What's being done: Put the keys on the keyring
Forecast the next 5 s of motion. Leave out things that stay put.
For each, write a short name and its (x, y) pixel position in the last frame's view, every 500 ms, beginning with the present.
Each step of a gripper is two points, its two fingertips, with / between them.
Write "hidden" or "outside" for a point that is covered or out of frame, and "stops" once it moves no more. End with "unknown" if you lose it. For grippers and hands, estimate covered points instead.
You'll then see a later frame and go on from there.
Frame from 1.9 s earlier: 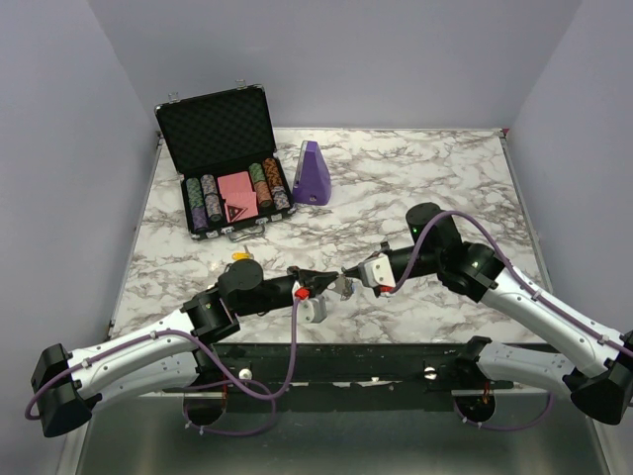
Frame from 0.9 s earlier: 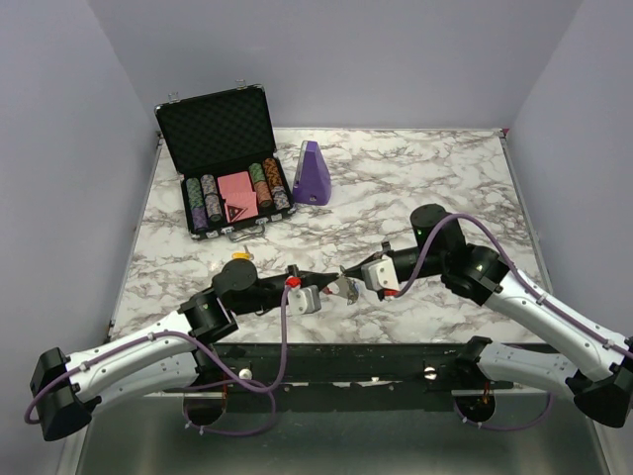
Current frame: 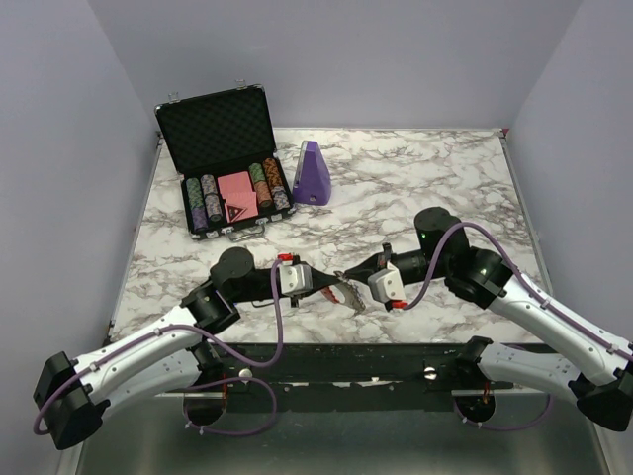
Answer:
metal keyring holder with red handle: (344, 295) (346, 303) (347, 310) (348, 317) (346, 312) (345, 309) (346, 304) (344, 301) (344, 297) (343, 290) (341, 285)
key with blue tag: hidden hidden hidden hidden hidden hidden hidden hidden (337, 307) (345, 303) (354, 295)
key with black tag: (344, 274) (348, 279) (351, 285) (354, 289) (355, 286) (355, 283) (354, 280) (353, 277) (353, 274) stops
robot's left gripper: (341, 281)/(341, 281) (344, 284)/(344, 284) (345, 294)/(345, 294) (352, 298)/(352, 298) (351, 293)/(351, 293) (351, 289)/(351, 289) (350, 285)/(350, 285) (348, 281)/(348, 282) (348, 272)/(348, 278) (344, 263)/(343, 281) (330, 256)/(334, 275)
robot's right gripper: (345, 273)/(345, 273) (346, 276)/(346, 276) (346, 284)/(346, 284) (348, 288)/(348, 288) (349, 284)/(349, 284) (350, 281)/(350, 281) (349, 278)/(349, 278) (348, 276)/(348, 276) (347, 274)/(347, 274) stops

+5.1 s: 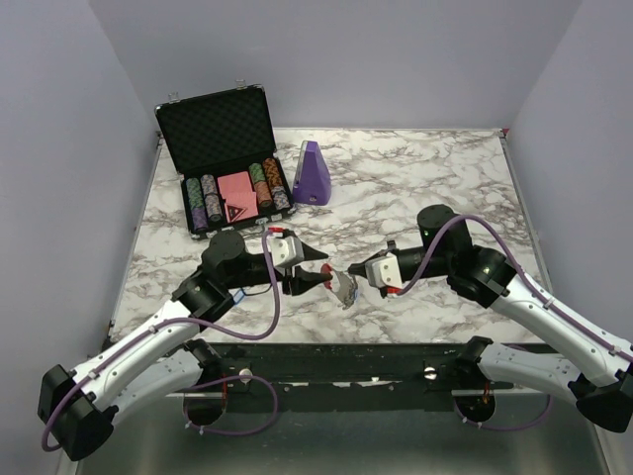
metal keyring holder with red handle: (340, 285) (342, 287) (342, 282) (343, 287) (344, 291) (342, 285) (342, 286) (343, 294) (345, 300) (346, 293) (344, 279)
key with blue tag: (355, 293) (353, 298) (342, 298) (342, 299) (355, 295) (351, 296) (341, 301) (339, 307) (352, 308) (357, 300) (349, 295)
robot's left gripper: (329, 257)/(333, 276) (332, 262)/(336, 276) (337, 265)/(339, 276) (341, 268)/(343, 277) (344, 272)/(344, 272) (342, 271)/(342, 271) (344, 279)/(344, 279) (347, 282)/(347, 282) (350, 283)/(350, 283) (346, 275)/(346, 280) (334, 261)/(336, 278)

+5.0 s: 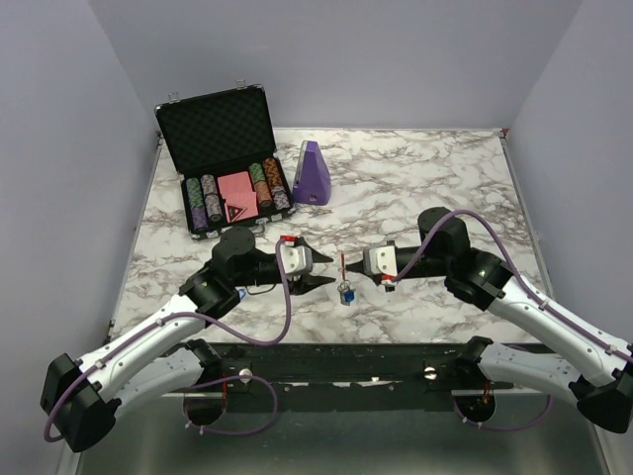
metal keyring holder with red handle: (344, 279) (344, 277) (338, 289) (344, 293) (344, 277) (335, 287) (337, 288) (340, 286) (341, 289) (345, 293) (343, 296)
key with blue tag: (349, 295) (341, 293) (346, 299) (355, 299) (343, 295) (336, 297) (351, 292) (352, 291) (356, 292) (359, 295) (355, 302)
robot's left gripper: (334, 261)/(336, 278) (338, 260)/(339, 269) (340, 266)/(341, 273) (342, 269)/(343, 275) (343, 273)/(343, 273) (338, 270)/(338, 270) (340, 269)/(340, 269) (343, 272)/(343, 272) (345, 277)/(345, 277) stops

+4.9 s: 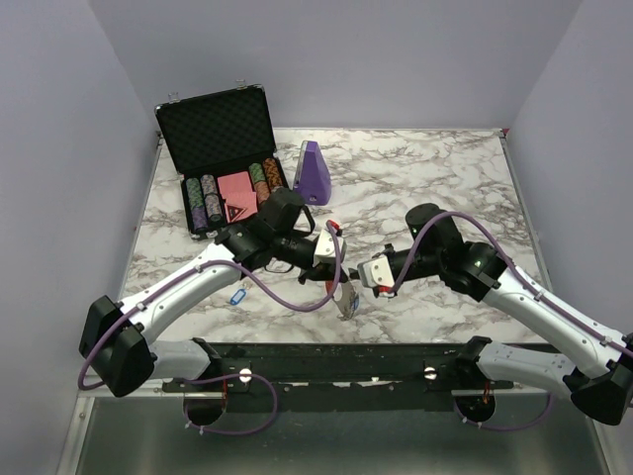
robot's left gripper: (348, 280)/(348, 280) (346, 275)/(345, 284) (337, 273)/(337, 282) (340, 268)/(342, 275) (343, 270)/(345, 276) (345, 275)/(346, 280) (346, 276)/(347, 280) (347, 278)/(347, 278) (345, 273)/(345, 273) (345, 268)/(345, 268) (323, 265)/(329, 278)

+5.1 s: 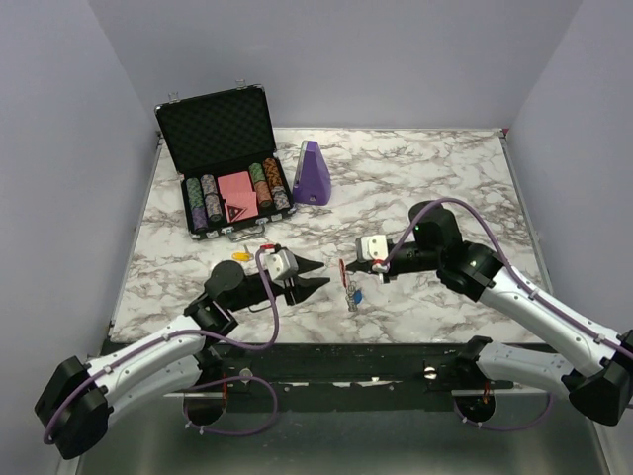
robot's left gripper: (325, 265)/(330, 278) (341, 262)/(345, 274) (345, 270)/(347, 281) (349, 272)/(350, 276) (350, 274)/(350, 276) (349, 274)/(349, 278) (349, 270)/(350, 276) (351, 275)/(351, 275) (350, 274)/(350, 274) (344, 265)/(344, 265) (343, 263)/(343, 263)
robot's right gripper: (346, 267)/(346, 267) (348, 271)/(348, 271) (348, 273)/(348, 273) (348, 273)/(348, 273) (348, 272)/(348, 272) (348, 272)/(348, 272) (348, 273)/(348, 273) (347, 271)/(347, 271) (349, 268)/(349, 256) (357, 281)/(356, 272) (352, 279)/(352, 268)

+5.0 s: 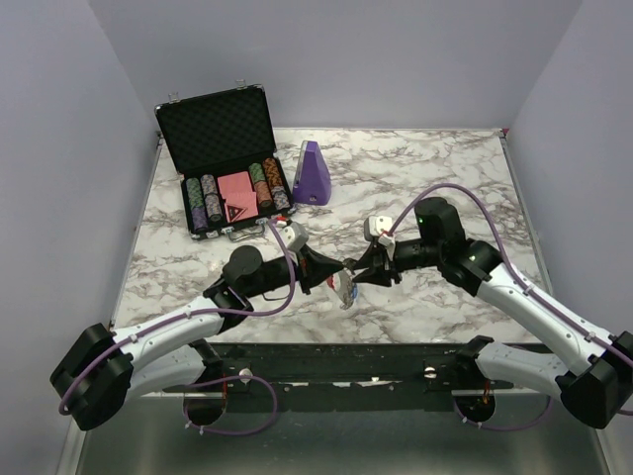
metal keyring holder with red handle: (342, 287) (341, 283) (340, 279) (338, 277) (336, 276) (334, 274) (332, 270) (334, 262) (337, 260) (335, 255) (336, 250)
key with blue tag: (354, 291) (352, 289) (350, 288) (347, 286) (344, 284) (340, 282) (339, 277) (342, 271) (341, 271) (340, 267) (343, 262)
key with black tag: (350, 262) (349, 260) (348, 258) (346, 254) (343, 249) (340, 244) (337, 240) (340, 236) (343, 234) (342, 231) (342, 228)
robot's left gripper: (343, 263)/(343, 263) (343, 263)/(343, 263) (342, 262)/(342, 262) (338, 259)/(338, 259) (336, 255)/(336, 255) (333, 250)/(333, 250) (330, 246)/(330, 246) (331, 242)/(331, 242) (338, 239)/(338, 239) (333, 238)/(333, 238) (341, 238)/(341, 238)
robot's right gripper: (352, 279)/(352, 269) (350, 276)/(351, 265) (347, 276)/(349, 265) (344, 275)/(347, 265) (340, 268)/(343, 260) (338, 258)/(343, 253) (341, 258)/(347, 256) (342, 253)/(346, 252) (343, 247)/(347, 247) (344, 257)/(351, 250) (348, 247)/(356, 229)

